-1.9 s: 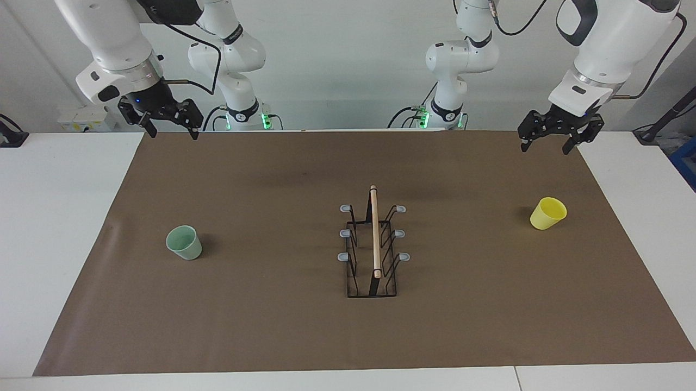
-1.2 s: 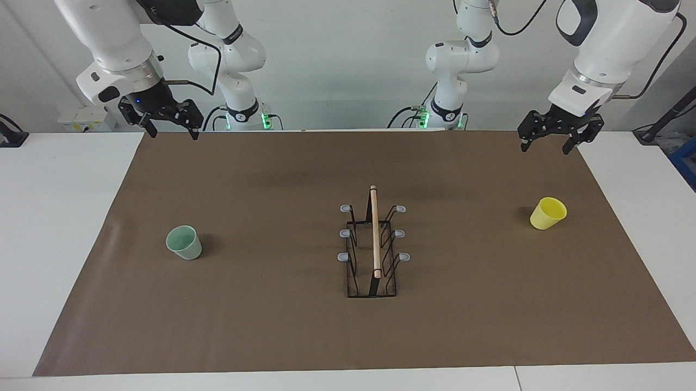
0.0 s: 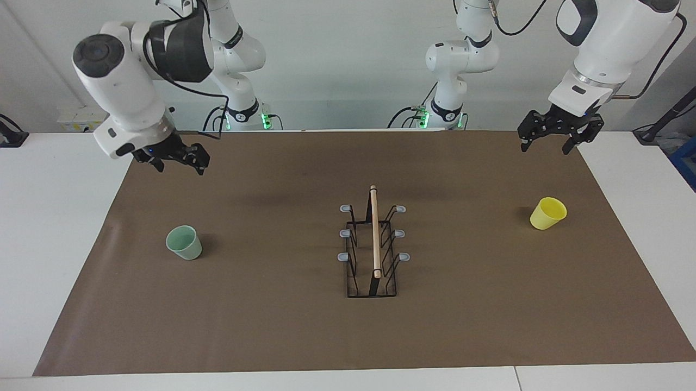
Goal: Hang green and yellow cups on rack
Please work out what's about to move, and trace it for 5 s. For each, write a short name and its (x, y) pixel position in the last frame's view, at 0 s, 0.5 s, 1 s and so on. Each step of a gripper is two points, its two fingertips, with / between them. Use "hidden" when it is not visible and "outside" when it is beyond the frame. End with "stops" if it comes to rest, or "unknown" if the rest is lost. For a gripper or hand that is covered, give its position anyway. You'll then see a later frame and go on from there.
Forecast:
robot's left gripper: (526, 148)/(565, 150) (526, 148)/(565, 150) (526, 148)/(565, 150) (526, 148)/(565, 150) (526, 148)/(565, 150) (526, 148)/(565, 150) (526, 148)/(564, 150) (525, 145)/(563, 147) (551, 154)/(585, 154) (598, 187)/(617, 175) (617, 206)/(612, 183)
robot's right gripper: (163, 170)/(200, 173) (164, 229)/(202, 222) (179, 255)/(205, 234) (188, 264)/(203, 238) (188, 267)/(198, 240) (189, 264)/(198, 237) (189, 266)/(193, 238) (186, 264)/(188, 237) (180, 264)/(182, 237) (178, 260)/(182, 241) (177, 245)/(189, 227)

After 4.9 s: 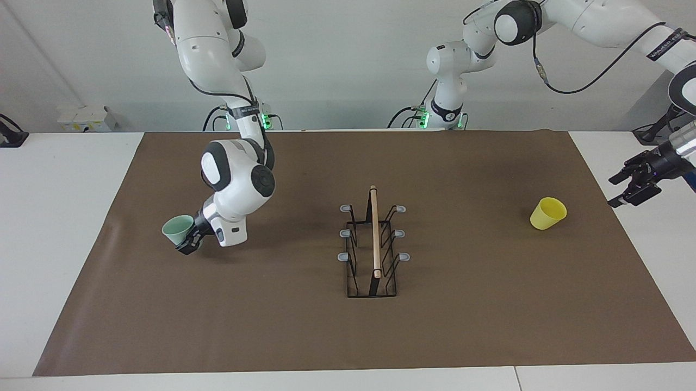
green cup: (181, 230) (192, 220) (214, 211) (234, 208) (252, 206) (273, 197) (309, 188) (322, 185) (335, 186) (343, 188) (345, 190)
robot's left gripper: (613, 203)/(613, 182) (615, 213)/(602, 187) (612, 215)/(594, 189) (607, 216)/(585, 192) (584, 218)/(564, 195) (564, 216)/(542, 196) (560, 225)/(535, 206) (555, 228)/(530, 209) (557, 227)/(532, 209) (546, 229)/(527, 214) (555, 227)/(536, 214)
robot's right gripper: (179, 249)/(189, 231) (184, 230)/(201, 214) (207, 223)/(225, 206) (229, 224)/(248, 207) (249, 219)/(268, 201) (272, 213)/(289, 192) (308, 206)/(326, 185) (322, 201)/(340, 181) (334, 201)/(351, 182) (344, 203)/(361, 184) (346, 206)/(362, 187)

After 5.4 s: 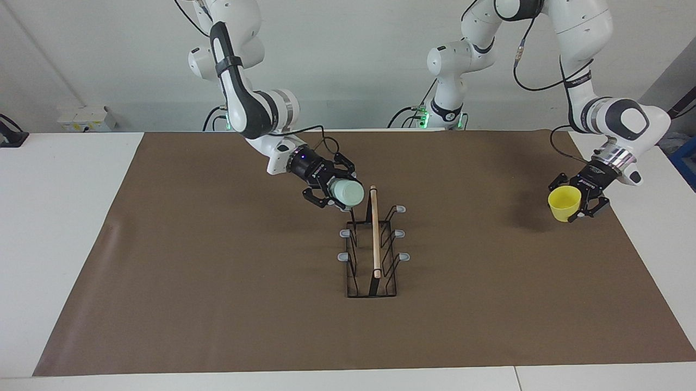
green cup: (346, 191) (347, 195) (350, 200) (351, 208) (349, 212) stops
yellow cup: (564, 203) (561, 201) (551, 205) (539, 211) (516, 213) (486, 210) (452, 201) (433, 195) (426, 198) (415, 203) (404, 209)
robot's left gripper: (570, 221)/(550, 209) (567, 221)/(550, 206) (561, 226)/(548, 211) (552, 231)/(543, 215) (530, 235)/(525, 218) (494, 230)/(496, 214) (457, 216)/(464, 202) (437, 207)/(445, 195) (432, 207)/(441, 196) (423, 217)/(433, 208) (410, 219)/(420, 210)
robot's right gripper: (346, 206)/(362, 187) (348, 210)/(363, 191) (350, 215)/(365, 196) (352, 224)/(366, 205) (347, 227)/(367, 201) (339, 220)/(362, 195) (303, 212)/(332, 193) (249, 223)/(282, 208) (204, 232)/(238, 218) (178, 239)/(214, 222) (166, 238)/(200, 218)

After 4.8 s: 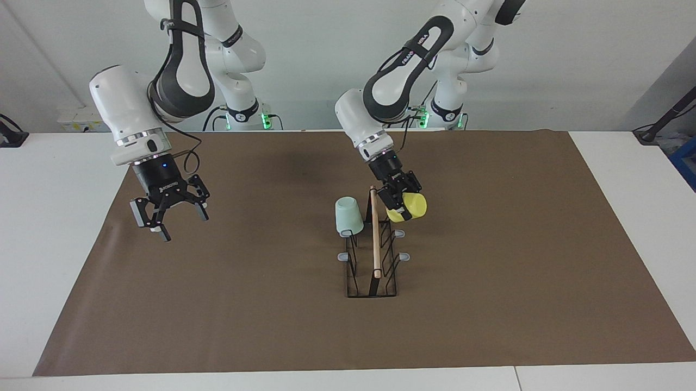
yellow cup: (407, 206) (400, 213) stops
robot's left gripper: (411, 219)/(422, 210) (406, 217)/(420, 205) (399, 212)/(415, 200) (418, 217)/(437, 197) (457, 220)/(479, 197) (488, 212)/(516, 192) (524, 189)/(555, 179) (541, 168)/(574, 164) (543, 152)/(578, 150) (538, 144)/(574, 143) (537, 142)/(573, 142)
robot's right gripper: (170, 240)/(205, 221) (160, 236)/(194, 216) (151, 220)/(190, 206) (151, 187)/(193, 183) (163, 149)/(202, 148) (160, 142)/(199, 140) (160, 142)/(199, 141) (159, 141)/(198, 139) (153, 141)/(192, 140) stops

